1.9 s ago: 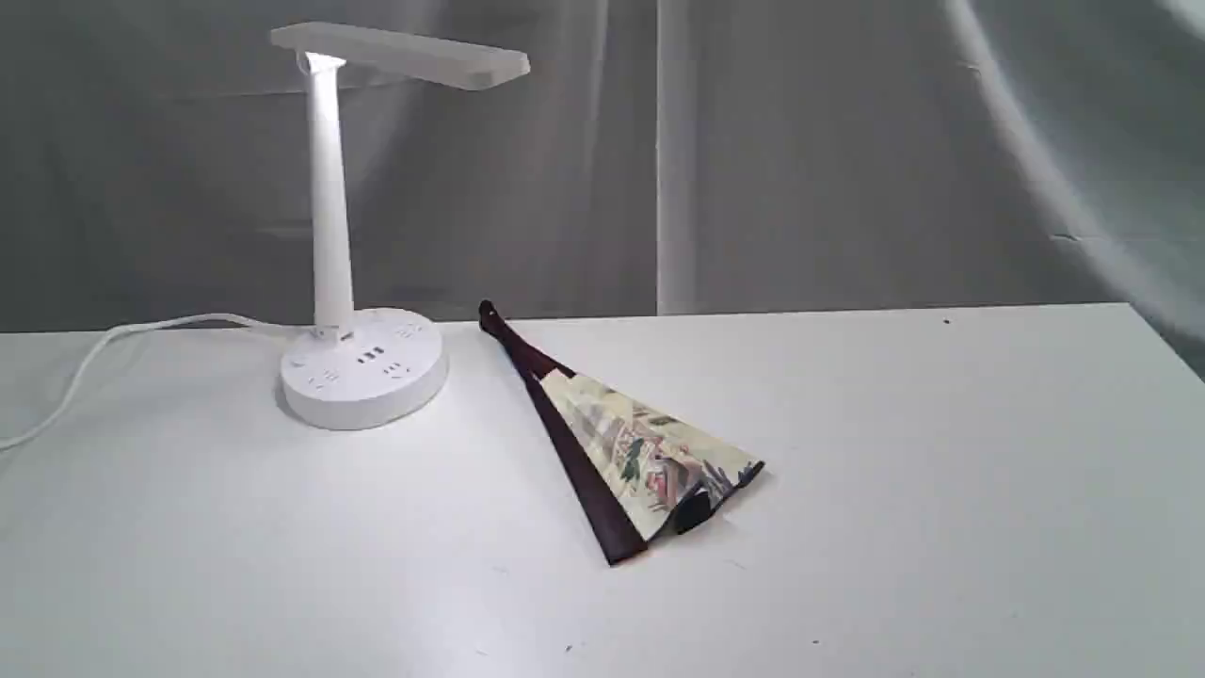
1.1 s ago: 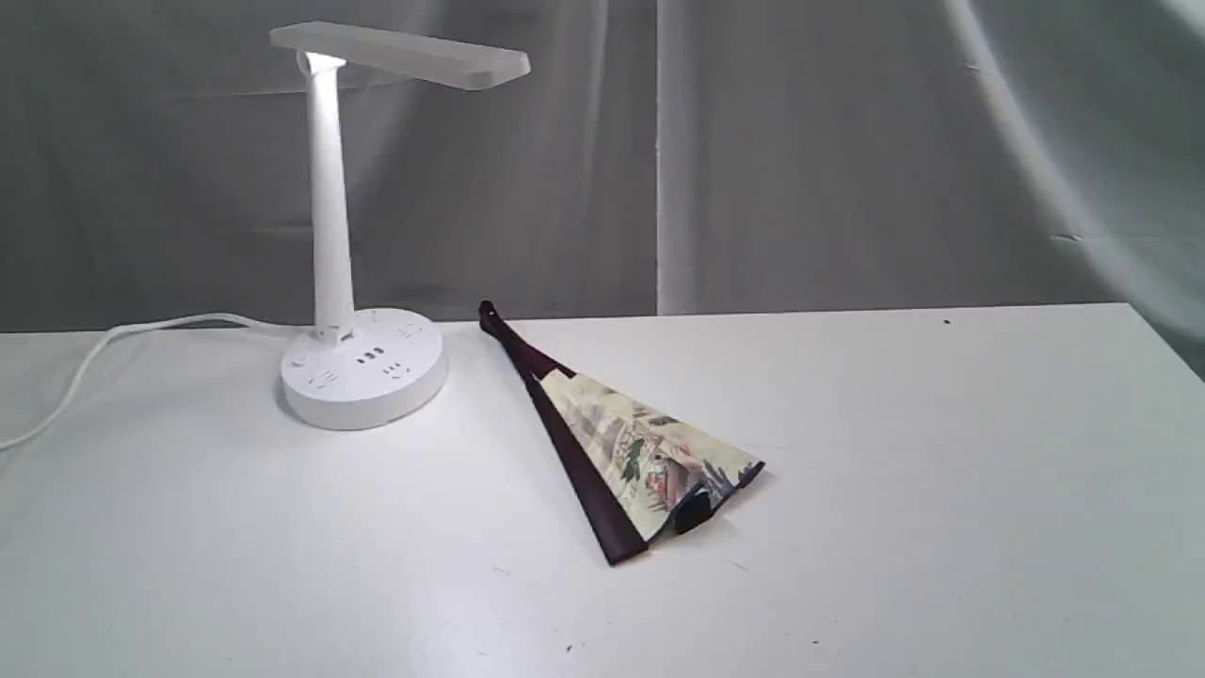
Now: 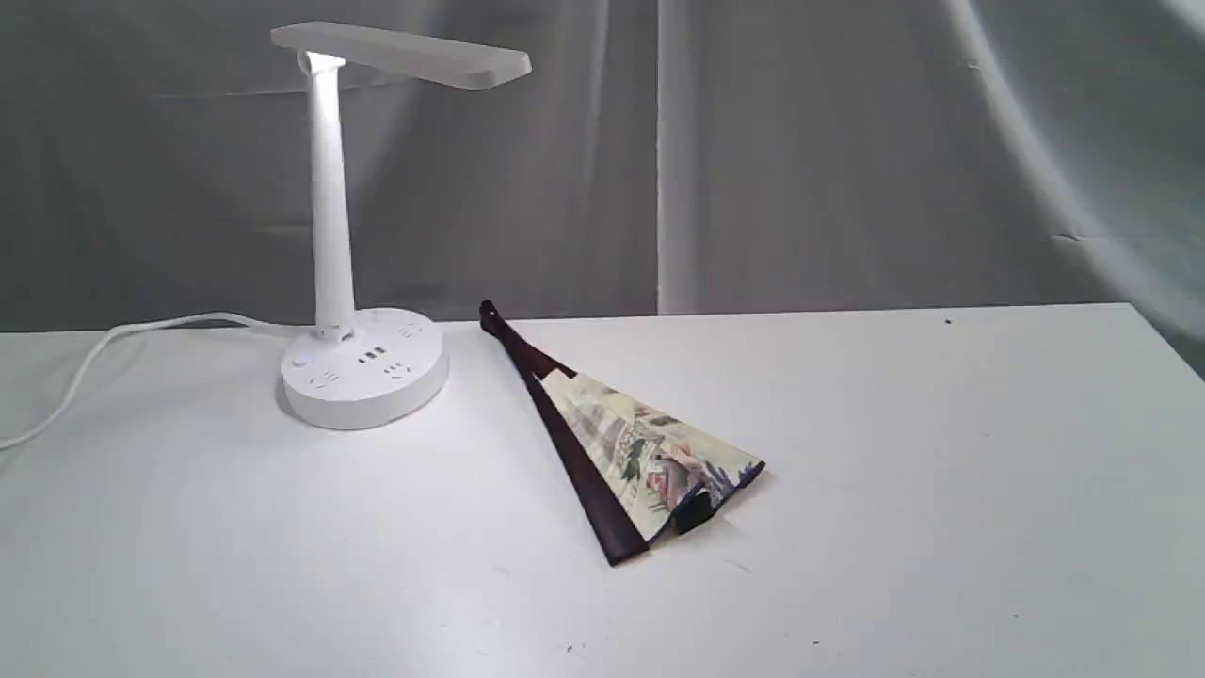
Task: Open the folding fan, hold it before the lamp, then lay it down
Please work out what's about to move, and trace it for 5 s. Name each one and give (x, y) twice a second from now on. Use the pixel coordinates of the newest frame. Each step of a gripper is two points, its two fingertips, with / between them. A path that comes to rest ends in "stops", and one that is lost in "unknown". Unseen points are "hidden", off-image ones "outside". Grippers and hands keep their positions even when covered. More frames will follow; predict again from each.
robot's left gripper: outside outside outside outside outside outside (139, 416)/(139, 416) (249, 494)/(289, 505) (212, 525)/(242, 531) (331, 518)/(358, 528) (331, 518)/(358, 529)
robot's right gripper: outside outside (1117, 433)/(1117, 433) (871, 367)/(871, 367) (838, 302)/(838, 302) (833, 362)/(833, 362) (786, 383)/(807, 373) (710, 398)/(765, 364) (683, 391)/(751, 350) (674, 452)/(737, 408) (634, 470)/(696, 421)

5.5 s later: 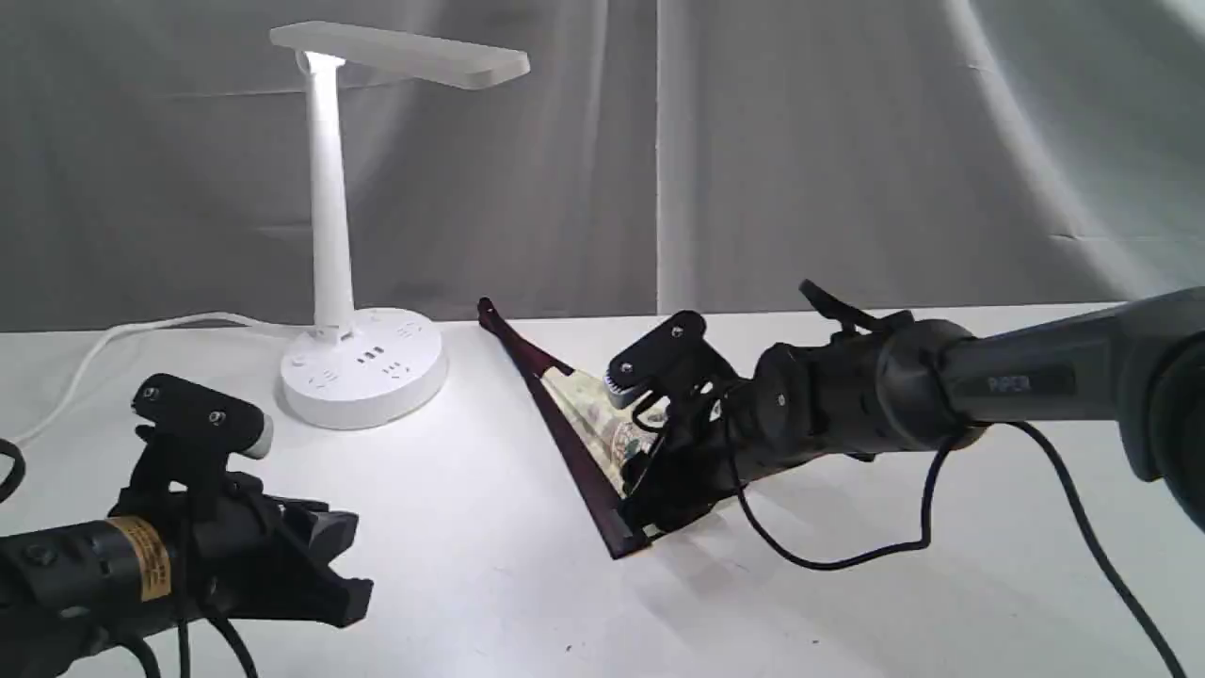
painted folding fan: (627, 443) (627, 438) (624, 429) (621, 424) (619, 416) (619, 411) (615, 419) (596, 417) (585, 431) (555, 485) (586, 595)
robot's left gripper: (330, 520)/(357, 530) (329, 519)/(356, 530) (328, 519)/(356, 530) (328, 519)/(356, 530) (328, 518)/(355, 529) (328, 517)/(355, 530) (329, 517)/(355, 531) (342, 504)/(365, 525) (335, 483)/(381, 530) stops
robot's right gripper: (637, 497)/(697, 450) (651, 484)/(682, 460) (651, 468)/(683, 442) (652, 455)/(683, 429) (653, 437)/(685, 410) (655, 426)/(687, 399) (659, 430)/(691, 402) (630, 421)/(662, 394) (628, 419)/(660, 390) (614, 470)/(636, 434) (681, 623)/(672, 573)

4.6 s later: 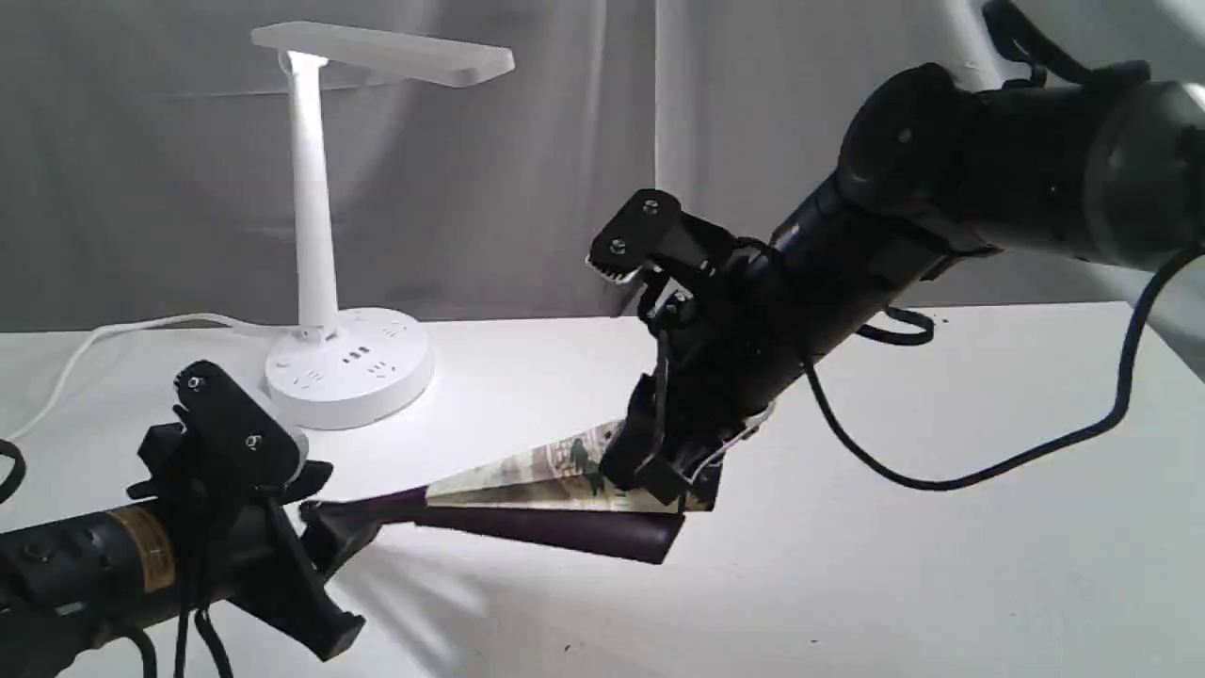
painted folding fan: (550, 495) (591, 610) (585, 641) (562, 643) (548, 643) (555, 639) (555, 638) (555, 638) (581, 637) (571, 647) (548, 598)
robot's left gripper: (330, 478)/(382, 528) (330, 478)/(381, 528) (330, 478)/(381, 528) (330, 478)/(381, 528) (337, 573)/(383, 624) (340, 589)/(389, 625) (390, 618)/(432, 653) (410, 606)/(451, 642) (357, 571)/(394, 600) (346, 577)/(384, 603) (346, 576)/(385, 602)
robot's right gripper: (610, 486)/(629, 448) (690, 630)/(679, 579) (674, 646)/(675, 588) (628, 642)/(644, 530) (613, 659)/(595, 530) (634, 668)/(611, 539) outside/(605, 640) outside outside outside (685, 591)/(687, 590)

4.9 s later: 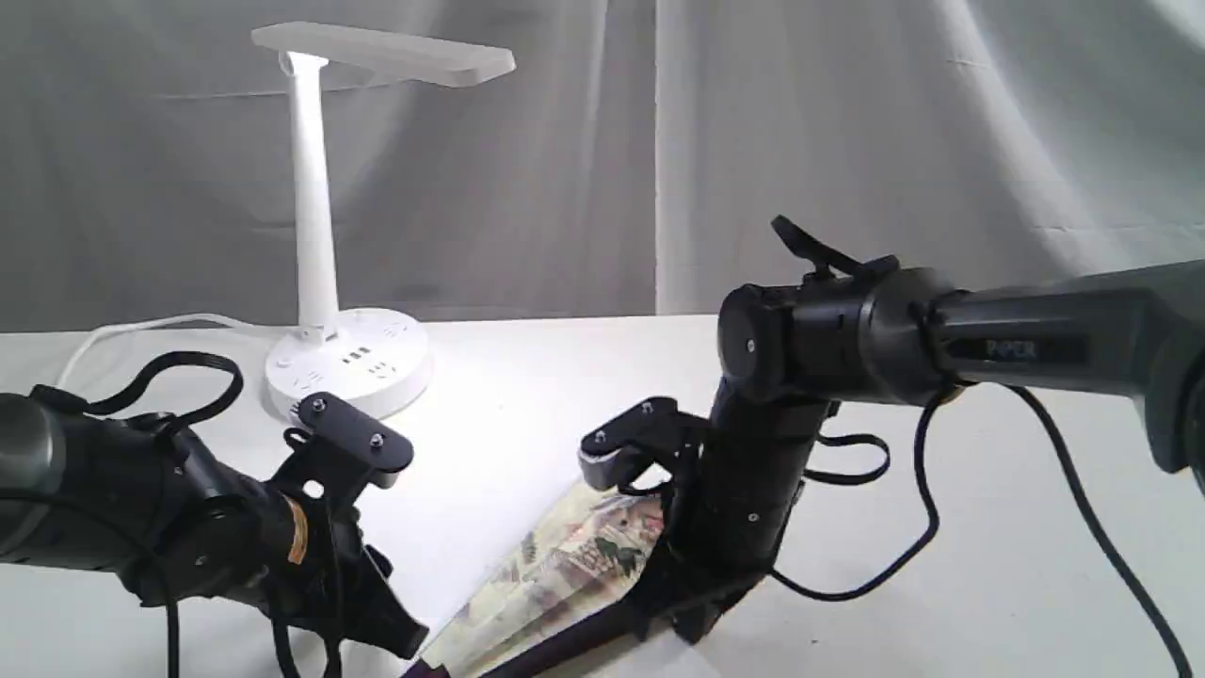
painted folding fan: (552, 603) (523, 569) (526, 568) (528, 567) stops
robot's left gripper: (346, 577)/(384, 603) (347, 582)/(387, 604) (352, 585)/(395, 603) (363, 613)/(406, 630) (424, 641)/(468, 663) (423, 636)/(423, 636) (461, 578)/(461, 578) (469, 578)/(469, 578) (464, 542)/(464, 542) (471, 533)/(471, 533) (437, 529)/(437, 529)
robot's right gripper: (687, 620)/(689, 619) (662, 511)/(664, 509) (693, 540)/(695, 538) (658, 544)/(660, 543) (633, 506)/(634, 504) (645, 452)/(647, 451) (673, 521)/(673, 521) (649, 504)/(649, 504) (624, 498)/(676, 519) (560, 532)/(637, 564) (542, 525)/(604, 562)

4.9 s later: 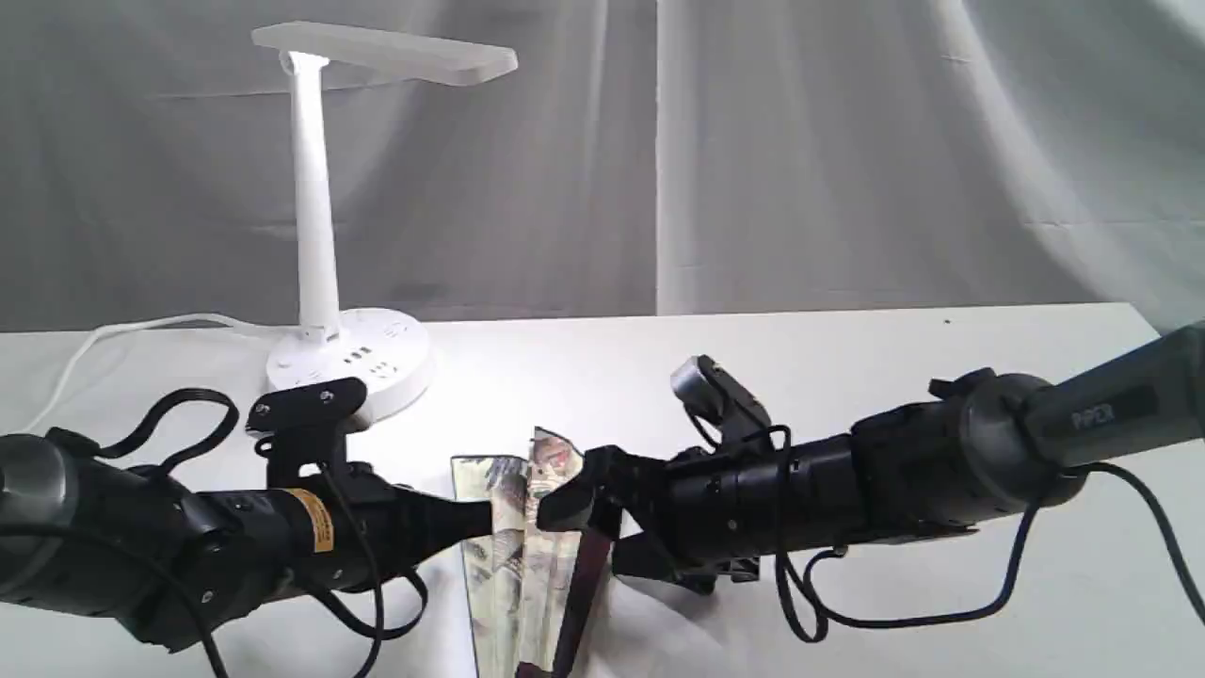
robot's left gripper: (440, 527)/(440, 527) (436, 530)/(436, 530) (502, 473)/(502, 473) (538, 447)/(538, 447) (543, 510)/(543, 510) (543, 500)/(543, 500) (479, 475)/(480, 475) (456, 540)/(456, 540) (468, 548)/(468, 548) (468, 548)/(469, 548) (470, 533)/(471, 533)
robot's right gripper: (540, 519)/(608, 560) (552, 536)/(596, 562) (552, 537)/(596, 562) (552, 537)/(595, 562) (552, 537)/(595, 563) (532, 526)/(598, 568) (532, 526)/(597, 568) (513, 540)/(580, 579) (506, 558)/(565, 586) (538, 537)/(575, 551) (537, 524)/(560, 530)

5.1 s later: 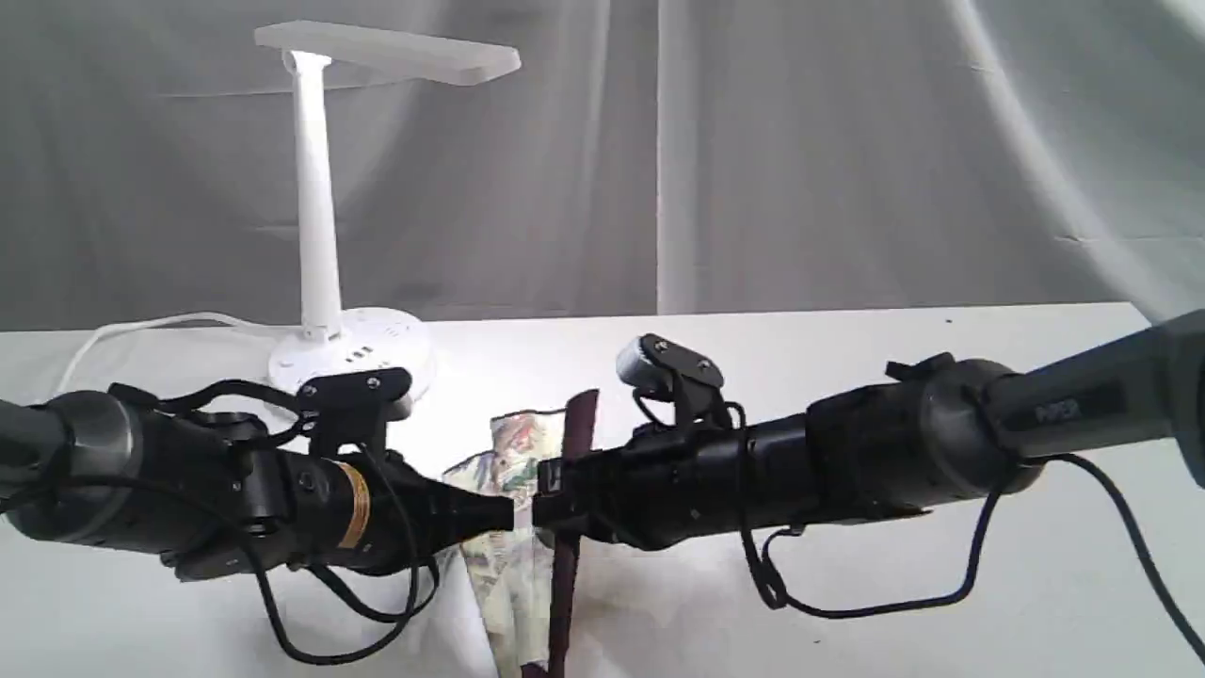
painted folding fan: (527, 539) (537, 528) (553, 528) (586, 517) (624, 487) (635, 477) (632, 480) (625, 482) (595, 497) stops
robot's left gripper: (451, 530)/(451, 530) (415, 455)/(415, 455) (350, 462)/(350, 462) (421, 454)/(421, 454) (406, 475)/(438, 464) (418, 524)/(493, 483) (505, 511)/(538, 454) (494, 481)/(523, 428) (502, 477)/(531, 426) (506, 472)/(529, 434) (515, 464)/(528, 441)
robot's right gripper: (532, 512)/(550, 515) (544, 467)/(548, 467) (571, 468)/(575, 471) (637, 430)/(639, 435) (664, 400)/(665, 405) (663, 395)/(665, 401) (663, 395)/(665, 400) (663, 395)/(665, 400) (617, 414)/(618, 419) stops

